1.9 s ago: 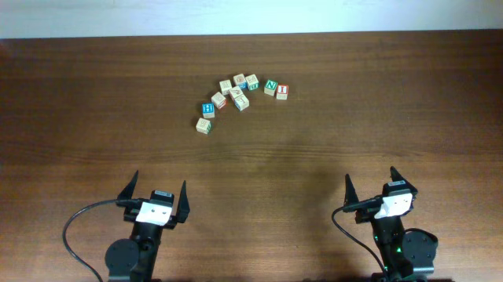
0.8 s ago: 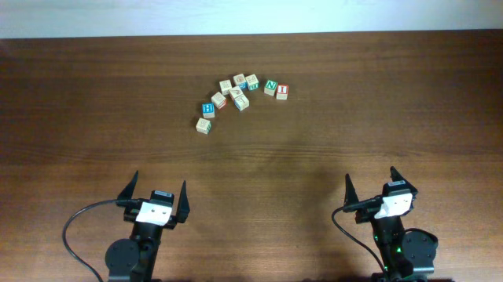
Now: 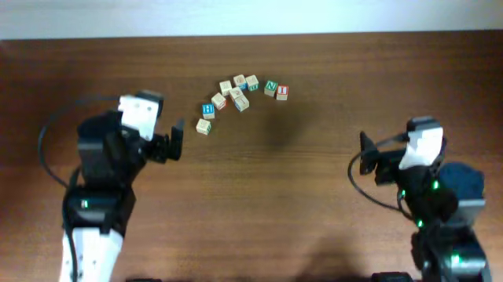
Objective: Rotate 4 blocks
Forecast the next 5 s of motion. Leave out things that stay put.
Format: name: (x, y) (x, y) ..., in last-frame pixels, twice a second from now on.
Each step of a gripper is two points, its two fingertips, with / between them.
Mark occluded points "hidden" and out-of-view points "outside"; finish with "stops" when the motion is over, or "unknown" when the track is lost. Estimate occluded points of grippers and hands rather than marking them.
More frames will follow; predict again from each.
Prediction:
cream block with thin letter I: (241, 103) (241, 103) hidden hidden (270, 143) (270, 143) hidden hidden hidden hidden (270, 143)
blue H block: (208, 110) (208, 110) (208, 110) (208, 110) (208, 110) (208, 110) hidden hidden hidden (251, 141) (255, 143)
cream block with green side: (204, 126) (204, 126) (204, 126) (204, 126) (204, 126) (204, 126) (204, 126) (203, 126) (203, 127) (203, 127) (232, 140)
robot's left gripper: (135, 111)/(180, 122) (168, 96)/(203, 103) (126, 102)/(168, 91) stops
robot's right gripper: (362, 134)/(409, 125) (273, 118)/(301, 105) (234, 98)/(259, 85) (238, 104)/(247, 100) (259, 140)/(276, 139) (194, 102)/(214, 102) (208, 114)/(215, 114) (248, 139)/(259, 138) (197, 110)/(217, 112) (194, 119)/(210, 121) (234, 131)/(241, 131)

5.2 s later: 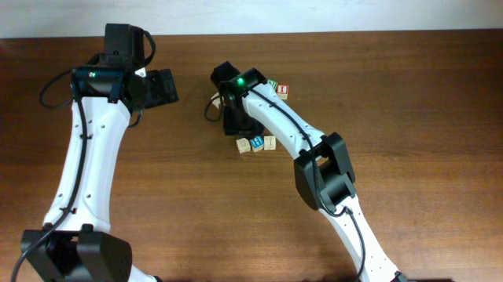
red I block: (282, 92) (282, 92) (282, 92) (283, 107) (284, 132) (284, 141) (284, 141) (284, 141) (284, 141) (277, 147) (274, 150)
robot's left gripper: (126, 102)/(167, 91) (126, 102)/(167, 91) (126, 102)/(167, 91) (126, 102)/(167, 91) (126, 102)/(167, 91) (126, 102)/(167, 91) (128, 102)/(169, 91) (207, 131)/(207, 131) (218, 134)/(218, 134) (226, 137)/(226, 137) (217, 136)/(217, 136)
robot's right gripper: (235, 133)/(252, 134) (273, 83)/(293, 84) (262, 89)/(290, 86) (281, 91)/(288, 91) (280, 131)/(287, 131) (277, 133)/(292, 134) (311, 71)/(359, 68) (315, 129)/(324, 131) (297, 134)/(298, 134) (278, 139)/(278, 139) (288, 151)/(288, 151)

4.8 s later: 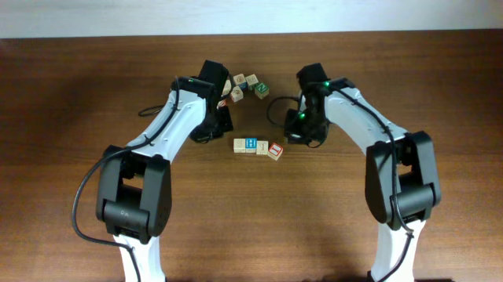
robot's left gripper: (218, 136)/(218, 136) (215, 136)/(215, 136) (209, 132)/(209, 132) (207, 133)/(207, 133) (207, 134)/(207, 134) (207, 134)/(207, 134) (207, 134)/(207, 134) (207, 134)/(207, 134) (197, 132)/(197, 132) (190, 132)/(190, 132) (190, 136)/(190, 136)
robot's right gripper: (289, 141)/(290, 141) (279, 146)/(279, 146) (271, 161)/(271, 161) (268, 156)/(268, 156) (283, 142)/(283, 142) (276, 137)/(277, 137) (282, 139)/(282, 139) (277, 141)/(278, 141) (252, 162)/(253, 162) (259, 155)/(259, 155) (266, 127)/(267, 127)

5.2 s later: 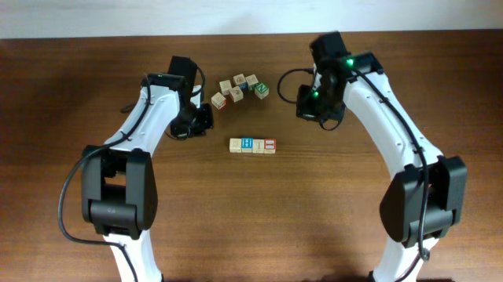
cream block with thin letter I: (258, 146) (258, 146) (259, 146) (261, 146) (262, 146) (260, 146) (259, 145) (254, 142) (248, 138) (242, 134) (237, 137)
blue H block: (247, 145) (247, 145) (248, 145) (250, 146) (251, 146) (249, 146) (247, 145) (244, 143) (240, 142) stops
red I block: (270, 146) (270, 146) (271, 146) (273, 146) (273, 146) (272, 145) (270, 144) (263, 140) (255, 134) (247, 129) (238, 132)
robot's left gripper: (205, 134)/(205, 134) (223, 143)/(223, 143) (231, 144)/(231, 144) (233, 144)/(233, 144) (233, 146)/(233, 146) (233, 146)/(233, 146) (231, 147)/(231, 147) (226, 147)/(226, 147) (224, 148)/(224, 148) (224, 149)/(224, 149) (232, 149)/(232, 149)
robot's right gripper: (303, 117)/(303, 117) (283, 142)/(283, 142) (283, 144)/(283, 144) (282, 144)/(282, 144) (282, 147)/(282, 147) (279, 146)/(280, 146) (278, 146)/(278, 146) (268, 137)/(269, 137) (257, 131)/(257, 131) (248, 130)/(249, 130) (238, 129)/(238, 129)

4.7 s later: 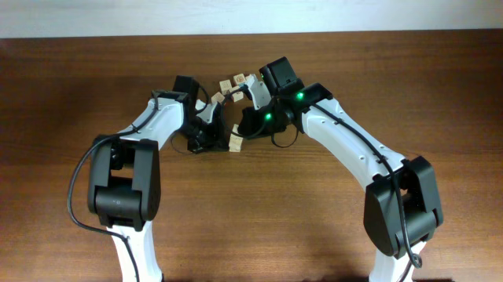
robot's left gripper: (229, 149)/(229, 149) (220, 152)/(220, 152) (193, 129)/(193, 129) (146, 76)/(189, 75) (146, 76)/(189, 75) (146, 77)/(189, 75) (146, 77)/(189, 75) (130, 74)/(177, 86) (122, 164)/(169, 171) (129, 172)/(172, 181) (129, 172)/(172, 181)
robot's right gripper: (239, 132)/(240, 132) (238, 128)/(239, 128) (233, 116)/(244, 114) (336, 122)/(391, 102) (388, 98)/(446, 90) (355, 167)/(400, 160) (348, 175)/(389, 168) stops

